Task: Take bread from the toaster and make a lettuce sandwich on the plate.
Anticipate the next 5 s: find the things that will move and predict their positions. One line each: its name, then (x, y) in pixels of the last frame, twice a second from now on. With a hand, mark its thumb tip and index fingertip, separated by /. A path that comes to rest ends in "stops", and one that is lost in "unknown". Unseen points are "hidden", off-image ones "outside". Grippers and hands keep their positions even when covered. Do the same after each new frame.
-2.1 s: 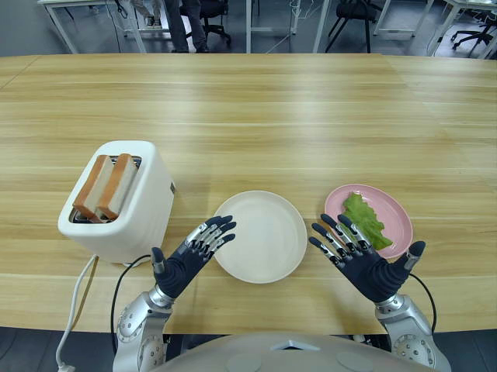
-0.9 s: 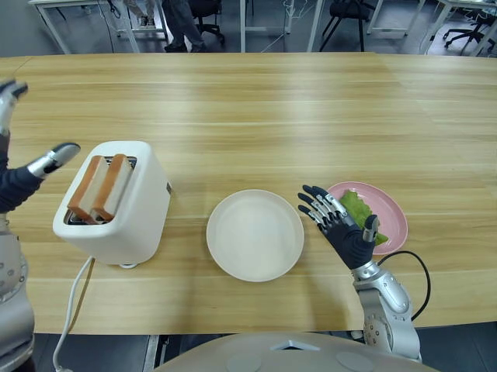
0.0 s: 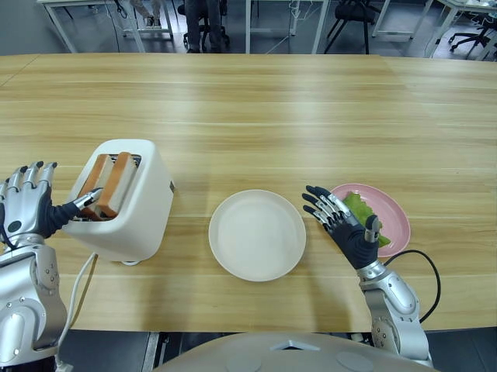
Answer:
slice of bread: (99, 191) (102, 189) (106, 184) (99, 175) (78, 153) (89, 78) (164, 136) (255, 226) (257, 230) (259, 235) (261, 239)
green lettuce leaf: (364, 222) (366, 223) (369, 224) (369, 224) (369, 224) (368, 215) (367, 216) (365, 219) (334, 214) (303, 209) (272, 205)
left robot hand: (101, 191)/(55, 164) (103, 193)/(69, 173) (107, 193)/(90, 179) (96, 181)/(75, 172) (65, 157)/(39, 147) (67, 87)/(27, 67) (144, 137)/(117, 119) (241, 217)/(232, 204) (219, 200)/(197, 173) (197, 183)/(162, 142) (175, 167)/(127, 111)
right robot hand: (374, 218)/(316, 188) (377, 216)/(319, 186) (378, 216)/(320, 185) (370, 213)/(326, 181) (353, 226)/(363, 183) (375, 232)/(384, 204) (383, 230)/(386, 210) (388, 226)/(382, 211) (358, 217)/(352, 202) (327, 208)/(321, 193) (297, 200)/(290, 184)

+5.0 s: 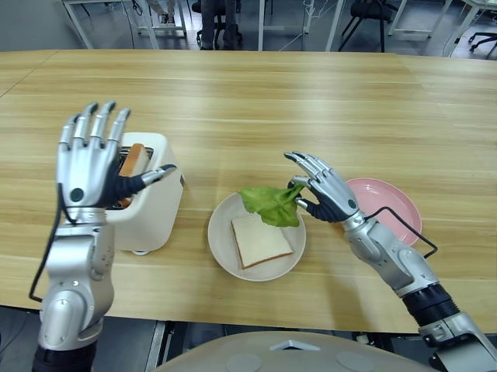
slice of bread: (128, 185) (130, 184) (131, 181) (126, 174) (117, 144) (127, 116) (177, 143) (221, 177) (222, 185) (226, 188) (240, 206)
green lettuce leaf: (272, 205) (262, 221) (255, 238) (248, 251) (248, 251) (248, 251) (247, 249) (247, 242) (251, 236) (252, 241) (252, 244)
left robot hand: (175, 167)/(127, 111) (156, 175)/(116, 144) (149, 177)/(123, 162) (129, 165)/(112, 153) (112, 134)/(92, 120) (116, 109)/(94, 91) (167, 135)/(150, 119) (212, 167)/(202, 153) (213, 173)/(203, 160) (216, 175)/(206, 162) (232, 189)/(225, 177)
right robot hand: (297, 200)/(290, 184) (284, 215)/(278, 201) (274, 234)/(267, 207) (265, 251)/(256, 205) (267, 259)/(256, 210) (267, 264)/(256, 229) (267, 253)/(258, 236) (267, 239)/(259, 225) (269, 236)/(261, 217) (271, 234)/(264, 199) (287, 254)/(273, 201)

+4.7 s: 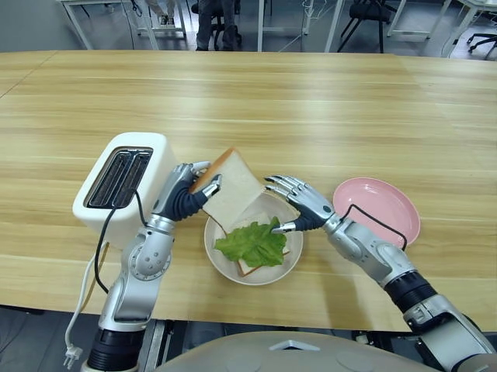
slice of bread: (254, 246) (254, 246) (254, 246) (254, 248) (254, 249) (253, 251) (253, 251) (255, 247) (257, 227) (254, 191) (252, 170)
slice of bread: (228, 190) (248, 217) (256, 231) (255, 235) (255, 234) (254, 232) (256, 232) (258, 229) (260, 211) (254, 178) (251, 158)
green lettuce leaf: (252, 243) (252, 245) (253, 248) (253, 251) (254, 251) (254, 251) (255, 251) (257, 248) (259, 228) (256, 191) (254, 169)
round beige plate: (253, 238) (253, 238) (253, 239) (252, 240) (252, 241) (252, 243) (252, 243) (255, 239) (257, 220) (252, 186) (249, 165)
left robot hand: (219, 177)/(209, 164) (241, 198)/(236, 186) (251, 211)/(247, 200) (251, 214)/(245, 201) (238, 199)/(230, 173) (224, 184)/(216, 145) (221, 252)/(226, 242) (224, 317)/(235, 301) (222, 281)/(237, 263) (230, 236)/(240, 222) (235, 209)/(241, 197)
right robot hand: (273, 230)/(266, 187) (297, 270)/(277, 211) (291, 288)/(268, 228) (270, 286)/(251, 236) (268, 258)/(257, 227) (266, 230)/(264, 218) (291, 247)/(286, 242) (296, 298)/(292, 292) (286, 284)/(284, 277) (278, 235)/(274, 227) (273, 205)/(269, 197)

